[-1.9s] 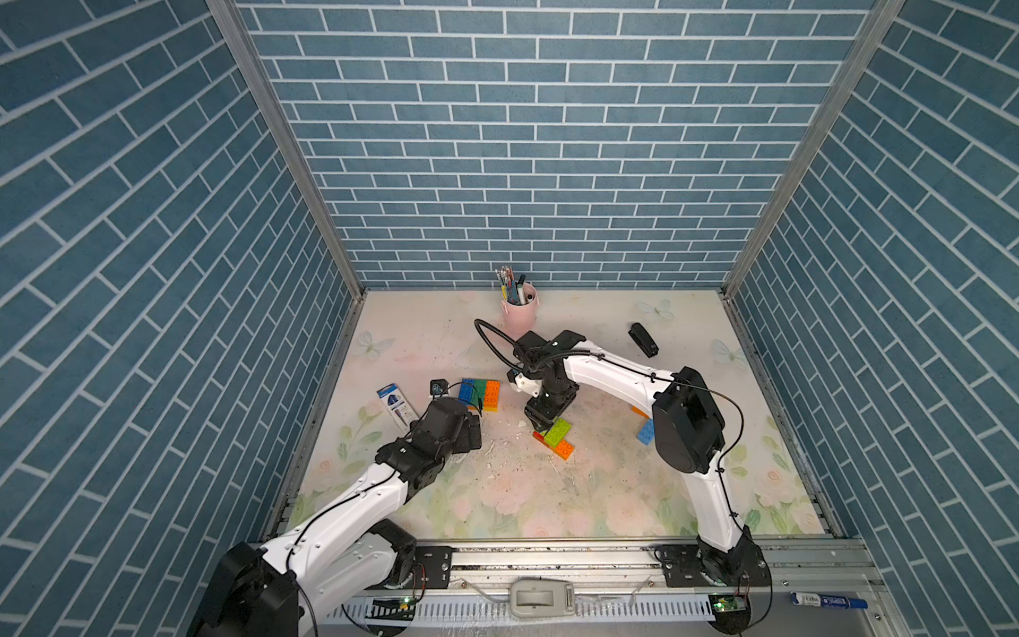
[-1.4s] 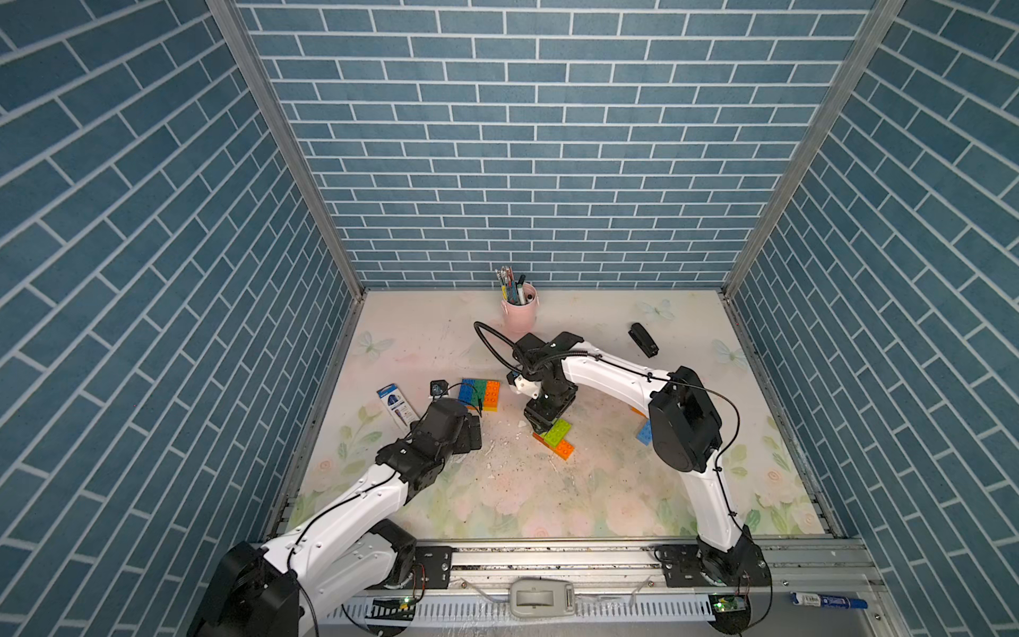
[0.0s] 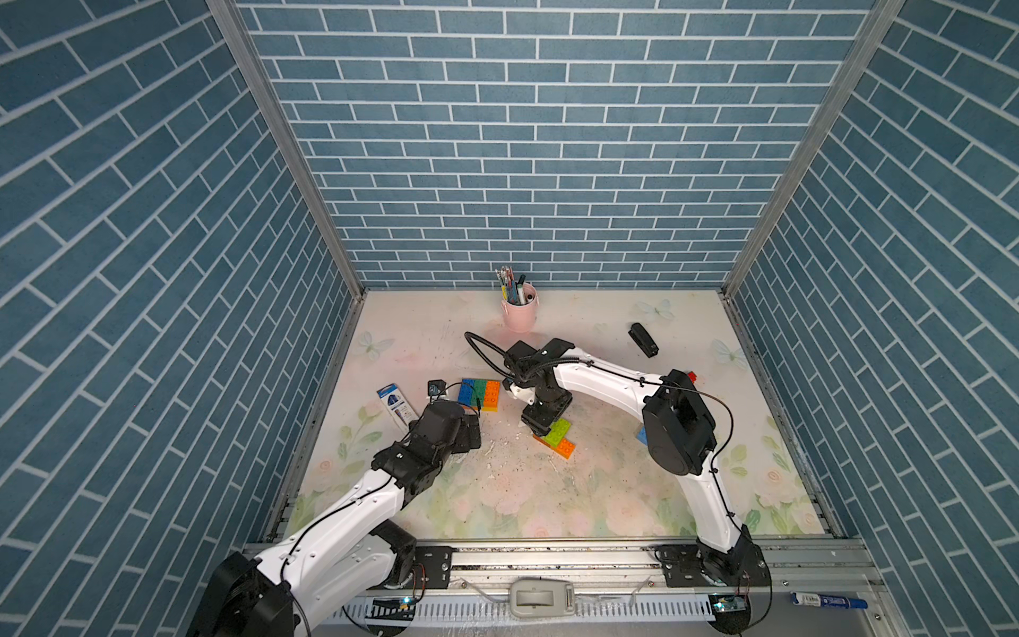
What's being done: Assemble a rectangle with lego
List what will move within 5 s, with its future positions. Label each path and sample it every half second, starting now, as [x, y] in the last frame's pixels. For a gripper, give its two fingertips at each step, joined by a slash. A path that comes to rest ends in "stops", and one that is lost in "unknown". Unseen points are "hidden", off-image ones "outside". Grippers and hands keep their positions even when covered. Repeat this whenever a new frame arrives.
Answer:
robot's left gripper: [435, 423]/[475, 420] [435, 422]/[474, 419] [435, 422]/[474, 419] [435, 422]/[474, 419] [436, 422]/[475, 419] [439, 423]/[480, 421] [442, 422]/[482, 420] [458, 424]/[497, 424] [493, 422]/[529, 426] [501, 421]/[536, 425] [504, 422]/[536, 426]
robot's right gripper: [538, 434]/[552, 415] [538, 435]/[552, 415] [538, 435]/[553, 416] [537, 434]/[553, 416] [531, 428]/[547, 409] [530, 427]/[547, 409] [532, 434]/[553, 410] [543, 397]/[568, 382] [550, 409]/[574, 399] [546, 411]/[570, 403] [544, 415]/[566, 407]

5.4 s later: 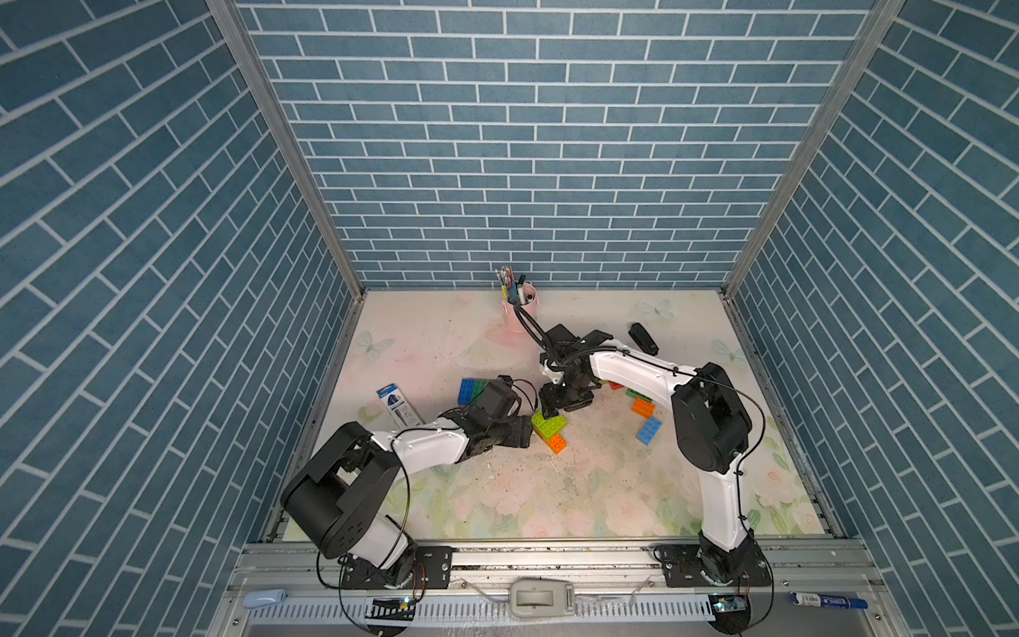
light blue lego brick: [648, 430] [648, 430] [648, 430] [648, 430] [648, 430] [648, 430] [648, 430] [640, 439] [634, 438] [629, 435] [624, 432]
robot's left gripper: [502, 426]/[531, 429] [502, 414]/[533, 416] [507, 422]/[536, 423] [514, 425]/[536, 423] [513, 429]/[536, 427] [498, 406]/[532, 412] [540, 413]/[574, 436] [535, 410]/[570, 433] [531, 411]/[566, 434] [527, 415]/[561, 439] [486, 400]/[522, 409]
robot's right gripper: [544, 417]/[566, 411] [545, 418]/[566, 412] [545, 418]/[566, 412] [545, 420]/[565, 415] [546, 418]/[569, 412] [602, 408]/[631, 405] [639, 405]/[667, 413] [625, 423]/[652, 432] [621, 434]/[652, 438] [622, 439]/[648, 442] [610, 430]/[635, 429]

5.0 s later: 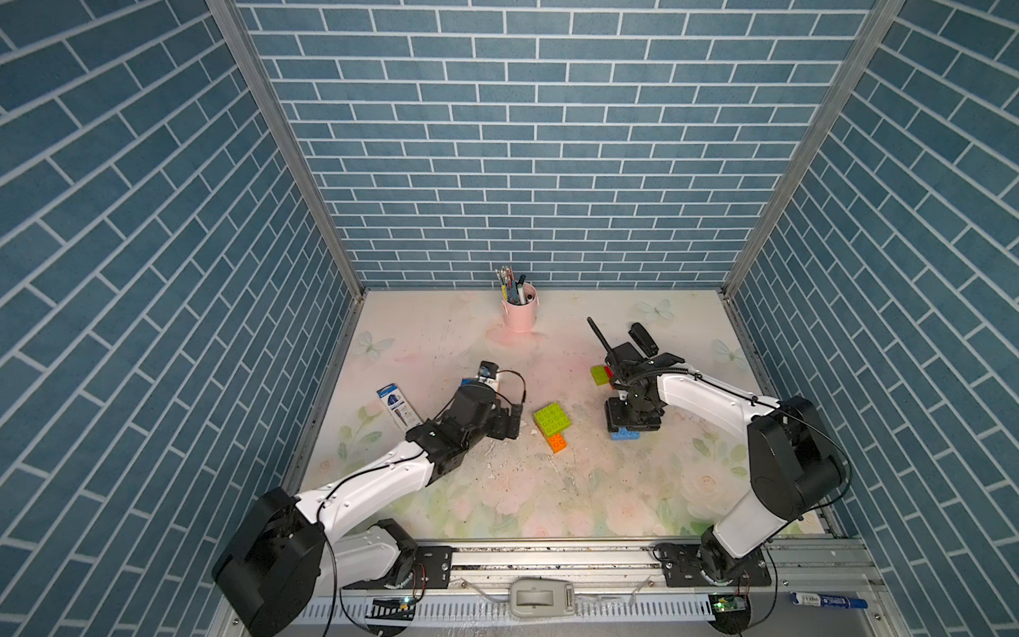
light blue lego brick: [624, 432] [594, 435] [569, 438] [565, 438] [565, 438] [565, 438] [565, 438] [564, 437] hidden hidden hidden
robot's left gripper: [486, 400]/[522, 409] [472, 414]/[508, 416] stops
robot's right gripper: [610, 430]/[635, 429] [561, 436]/[584, 426] [554, 441]/[576, 429] [551, 439]/[572, 426] [550, 440]/[572, 428] [550, 440]/[571, 427] [551, 439]/[572, 427] [550, 439]/[572, 427] [551, 440]/[572, 428] [543, 432]/[565, 420] [540, 426]/[561, 415]

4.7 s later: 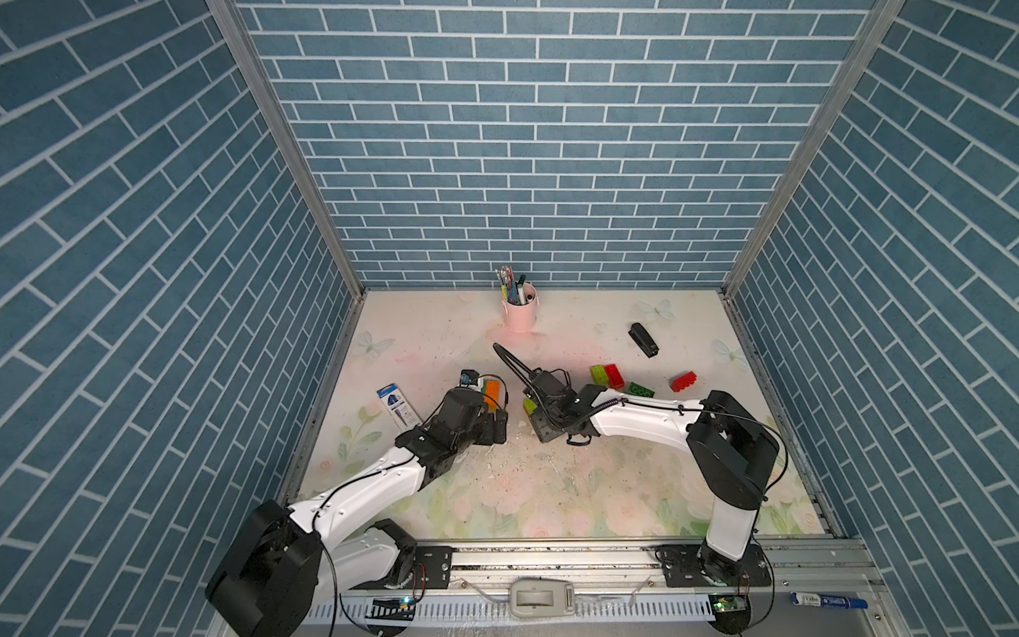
robot's left gripper: [471, 414]/[507, 416] [470, 414]/[507, 417] [470, 414]/[507, 417] [470, 414]/[507, 416] [470, 414]/[507, 416] [496, 418]/[533, 424] [502, 420]/[538, 427] [500, 422]/[537, 429] [468, 400]/[507, 402] [437, 405]/[477, 401] [439, 407]/[479, 403]
robot's right gripper: [540, 427]/[561, 415] [542, 428]/[564, 416] [547, 433]/[569, 421] [550, 441]/[574, 426] [550, 444]/[582, 424] [564, 417]/[596, 409] [559, 430]/[590, 423] [556, 433]/[586, 424] [557, 411]/[588, 406] [537, 439]/[566, 447] [536, 408]/[563, 418]

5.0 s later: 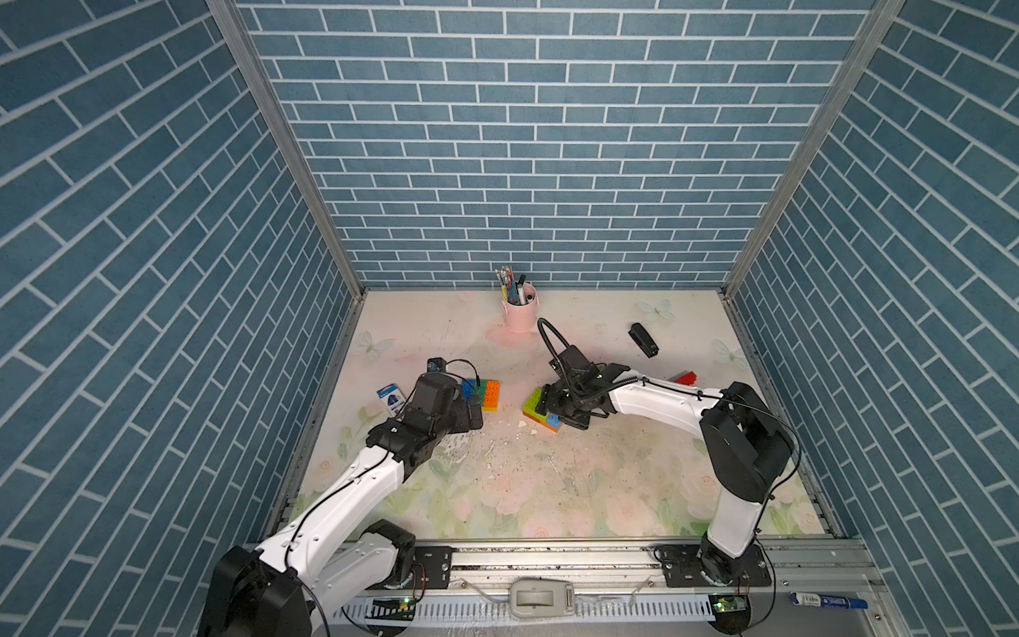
lime green lego brick: hidden hidden hidden [599, 374] [599, 374] [599, 390] [600, 417] [600, 433] stops
robot's left gripper: [439, 407]/[479, 403] [440, 409]/[479, 405] [442, 409]/[481, 405] [511, 384]/[548, 402] [520, 391]/[557, 409] [516, 393]/[553, 411] [498, 388]/[536, 403] [492, 390]/[530, 404] [540, 399]/[575, 423] [562, 413]/[595, 440] [555, 409]/[588, 436]
robot's right gripper: [537, 409]/[563, 420] [529, 398]/[554, 407] [523, 400]/[550, 408] [608, 380]/[627, 381] [588, 372]/[605, 372] [588, 373]/[603, 373] [591, 417]/[602, 413] [589, 437]/[606, 427] [635, 404]/[656, 404] [625, 399]/[646, 402] [626, 414]/[645, 413]

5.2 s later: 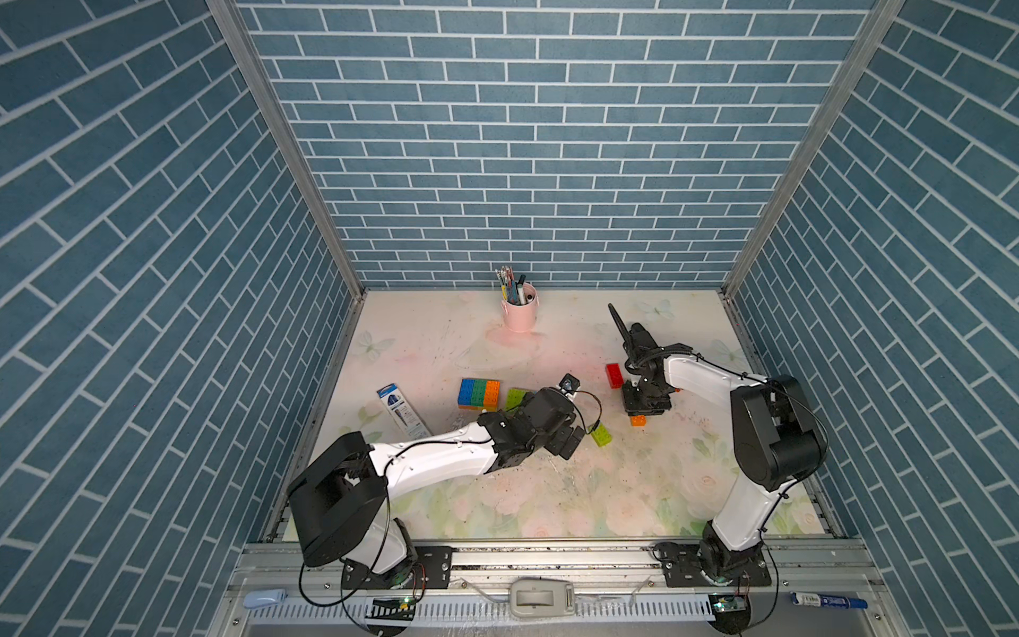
orange lego brick: [637, 416] [632, 430] [622, 465] [612, 455] [612, 447] [608, 443] stops
robot's left gripper: [544, 405]/[578, 430] [509, 389]/[547, 404] [490, 394]/[529, 401] [489, 399]/[528, 406] [490, 399]/[528, 405] [490, 398]/[528, 405] [490, 399]/[528, 406] [490, 399]/[528, 406] [490, 399]/[528, 406] [541, 393]/[575, 418] [541, 397]/[574, 422]
robot's right gripper: [629, 414]/[642, 413] [624, 427]/[636, 425] [612, 465]/[624, 461] [603, 455]/[614, 451] [603, 444]/[614, 440] [600, 442]/[611, 439] [596, 440]/[607, 437] [592, 441]/[607, 438] [589, 441]/[610, 436] [636, 386]/[659, 392] [621, 366]/[645, 371]

